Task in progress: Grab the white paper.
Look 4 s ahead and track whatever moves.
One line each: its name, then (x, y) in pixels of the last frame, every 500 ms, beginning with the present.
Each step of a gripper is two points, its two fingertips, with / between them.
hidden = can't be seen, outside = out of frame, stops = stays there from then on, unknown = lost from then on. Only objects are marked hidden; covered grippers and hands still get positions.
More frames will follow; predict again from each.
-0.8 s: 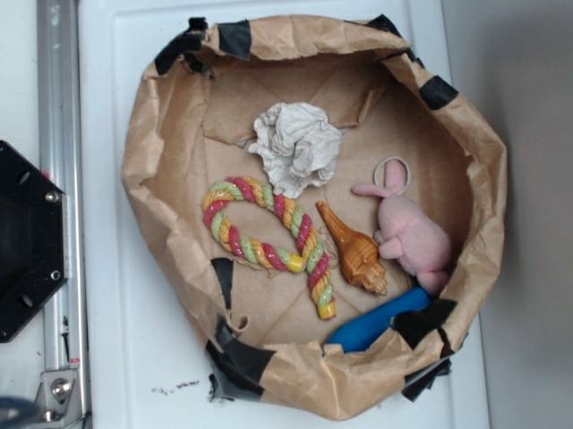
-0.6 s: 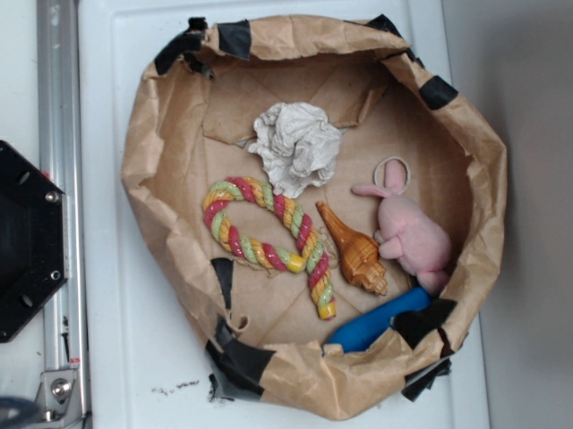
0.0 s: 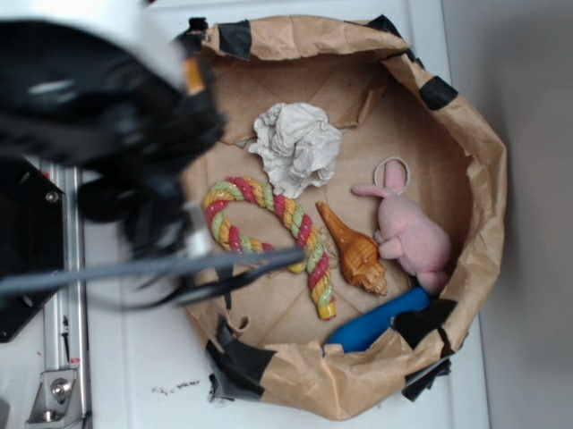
crumpled white paper: (296, 147) (296, 147) hidden hidden hidden hidden hidden hidden (306, 207)
robot's right gripper: (165, 107)/(192, 216) (253, 97)/(308, 166) (262, 130)/(313, 190) (293, 125)/(336, 190) (309, 135)/(348, 212) (322, 126)/(346, 199) (322, 122)/(334, 174) (320, 139)/(326, 171) (268, 207)/(269, 235)

